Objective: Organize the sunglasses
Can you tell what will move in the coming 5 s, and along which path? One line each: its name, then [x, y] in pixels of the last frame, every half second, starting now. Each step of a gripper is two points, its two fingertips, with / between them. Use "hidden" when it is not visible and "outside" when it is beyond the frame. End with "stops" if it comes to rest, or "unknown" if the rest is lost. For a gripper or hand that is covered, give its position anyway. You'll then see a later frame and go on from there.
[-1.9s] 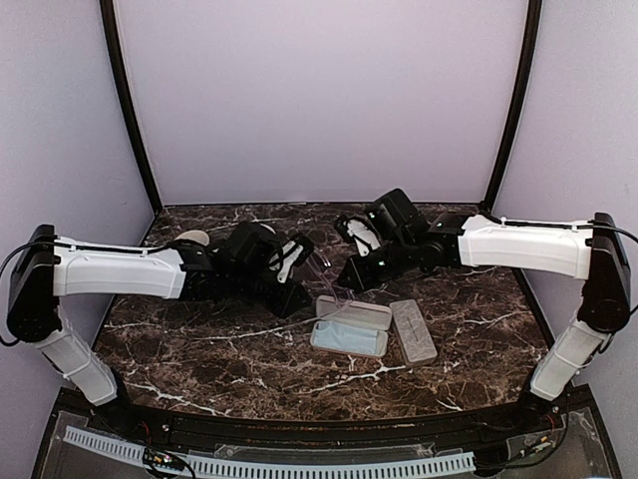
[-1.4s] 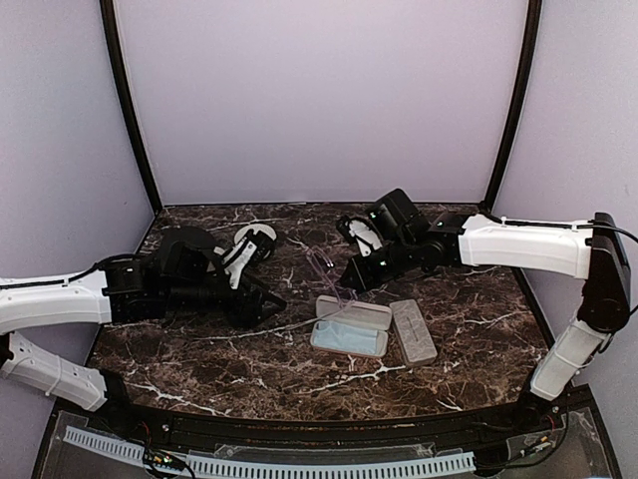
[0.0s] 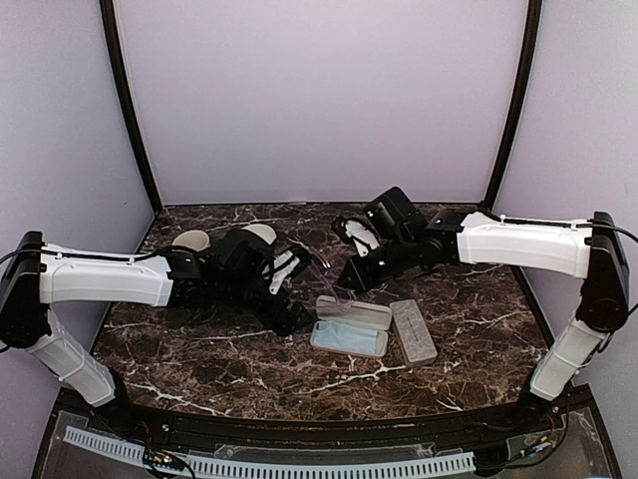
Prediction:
purple-tinted sunglasses: [330, 277] [329, 280] [327, 288] [327, 304] [334, 313] [342, 322] [341, 317] [333, 300] [326, 284] stops
robot's left gripper: [288, 297]/[312, 320] [289, 296]/[313, 316] [286, 295]/[309, 314] [287, 293]/[310, 310] [284, 296]/[306, 313] [274, 304]/[291, 322] [279, 304]/[292, 323] [293, 309]/[311, 313] [302, 290]/[316, 285] [308, 283]/[320, 277] [314, 291]/[325, 285]
robot's right gripper: [340, 283]/[341, 283] [340, 286]/[341, 285] [340, 292]/[341, 292] [338, 306]/[339, 306] [342, 307]/[343, 306] [353, 317]/[353, 316] [366, 327]/[367, 327] [352, 301]/[353, 301] [341, 288]/[342, 288] [337, 293]/[338, 293] [335, 292]/[336, 291]

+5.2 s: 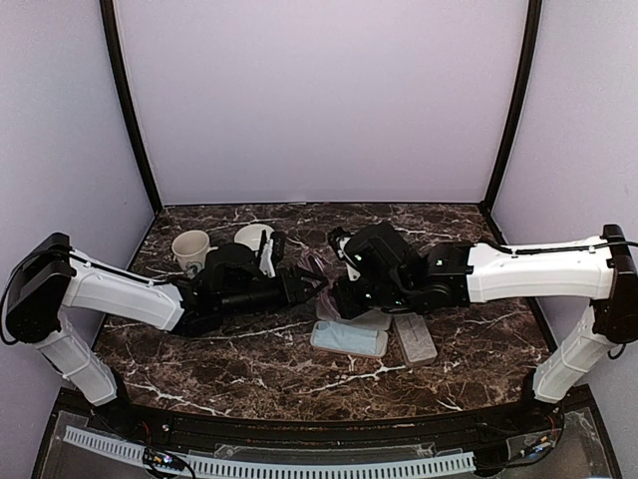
purple-tinted sunglasses: [321, 282] [320, 282] [319, 282] [318, 288] [320, 307] [321, 319] [320, 322] [318, 324] [320, 322] [324, 318] [326, 317]
robot's left gripper: [317, 288]/[327, 282] [323, 286]/[328, 283] [321, 286]/[324, 284] [315, 283]/[317, 281] [325, 300]/[327, 299] [319, 331]/[319, 332] [319, 332]/[318, 333] [319, 332]/[318, 333] [322, 329]/[318, 333] [309, 302]/[320, 314] [310, 304]/[335, 320]
robot's right gripper: [334, 292]/[335, 291] [334, 291]/[335, 291] [333, 294]/[335, 293] [324, 303]/[338, 297] [339, 289]/[360, 275] [332, 311]/[348, 293] [319, 315]/[327, 304] [319, 309]/[321, 304] [324, 306]/[327, 303] [329, 291]/[337, 293] [332, 286]/[342, 290]

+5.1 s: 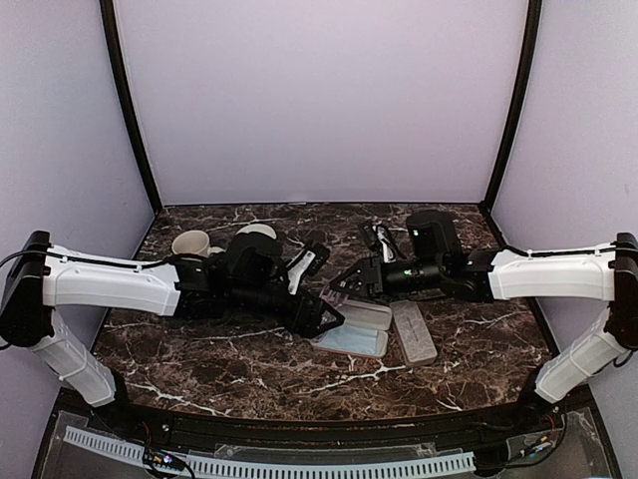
purple-tinted sunglasses: [326, 316] [327, 316] [325, 316] [326, 317] [337, 322] [346, 327] [349, 333] [348, 339] stops
robot's left gripper: [320, 306]/[342, 320] [328, 307]/[341, 316] [329, 306]/[339, 312] [324, 311]/[333, 317] [325, 309]/[330, 316] [344, 329]/[345, 337] [350, 332]/[349, 343] [348, 333]/[345, 344] [348, 337]/[346, 348] [350, 334]/[348, 348] [353, 337]/[351, 351]
robot's right gripper: [333, 285]/[343, 289] [334, 287]/[344, 291] [334, 286]/[345, 290] [337, 288]/[354, 295] [383, 261]/[400, 270] [405, 265]/[420, 274] [403, 274]/[416, 283] [399, 280]/[411, 290] [398, 283]/[410, 294] [399, 287]/[411, 297] [400, 291]/[412, 301]

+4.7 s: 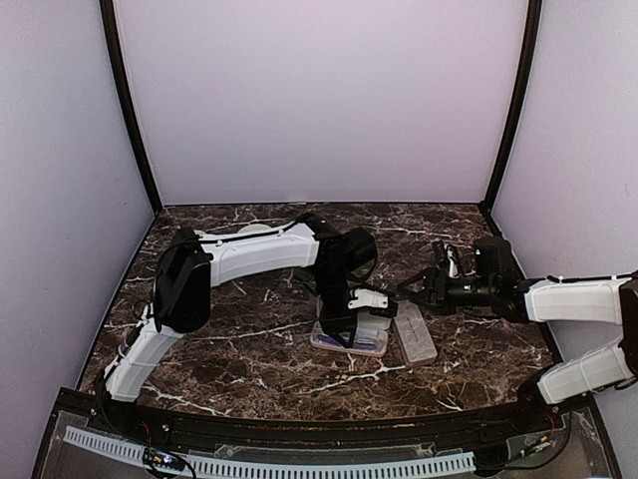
robot's left gripper: [352, 334]/[349, 349] [353, 337]/[352, 352] [354, 332]/[353, 348] [352, 330]/[351, 347] [351, 326]/[350, 344] [351, 324]/[350, 342] [339, 317]/[340, 341] [283, 284]/[307, 315] [265, 268]/[295, 289] [262, 273]/[292, 294] [265, 278]/[294, 299]
robot's right gripper: [399, 287]/[411, 298] [401, 290]/[412, 301] [400, 294]/[411, 304] [398, 295]/[409, 306] [395, 298]/[405, 308] [392, 299]/[403, 308] [388, 308]/[402, 312] [365, 325]/[390, 310] [332, 354]/[356, 319] [335, 352]/[357, 313] [342, 358]/[360, 318]

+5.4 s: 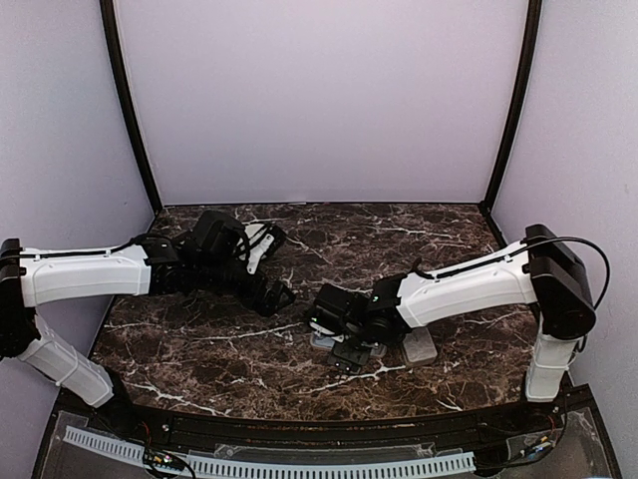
robot's left gripper: [266, 279]/[294, 300] [267, 281]/[295, 302] [267, 282]/[296, 303] [268, 285]/[297, 306] [269, 287]/[297, 308] [278, 309]/[298, 335] [318, 323]/[323, 363] [338, 318]/[336, 360] [341, 324]/[337, 365] [344, 325]/[339, 366] [356, 326]/[349, 367]
robot's right gripper: [341, 359]/[359, 319] [342, 355]/[357, 321] [342, 356]/[354, 327] [341, 357]/[351, 332] [338, 358]/[347, 335] [362, 360]/[385, 325] [363, 354]/[389, 321] [369, 322]/[398, 302] [375, 314]/[395, 301] [373, 315]/[382, 306] [373, 317]/[381, 310]

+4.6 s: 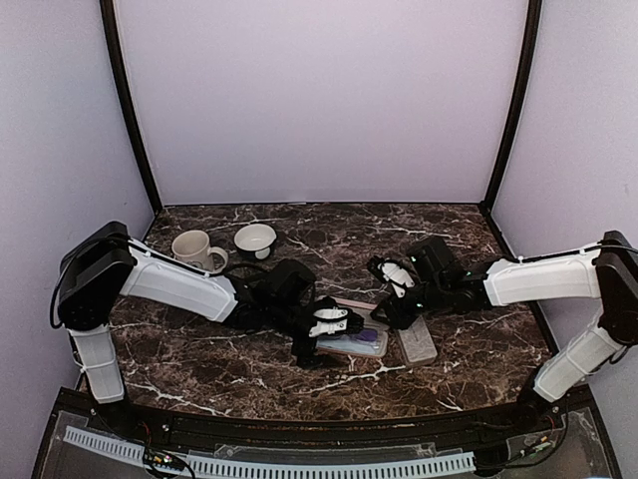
robot's left gripper: [345, 325]/[340, 366] [356, 326]/[349, 368] [358, 325]/[352, 367] [360, 326]/[355, 365] [360, 328]/[355, 363] [360, 331]/[356, 362] [360, 330]/[355, 365] [356, 330]/[351, 369] [356, 327]/[352, 368] [347, 324]/[345, 367] [317, 316]/[326, 360]

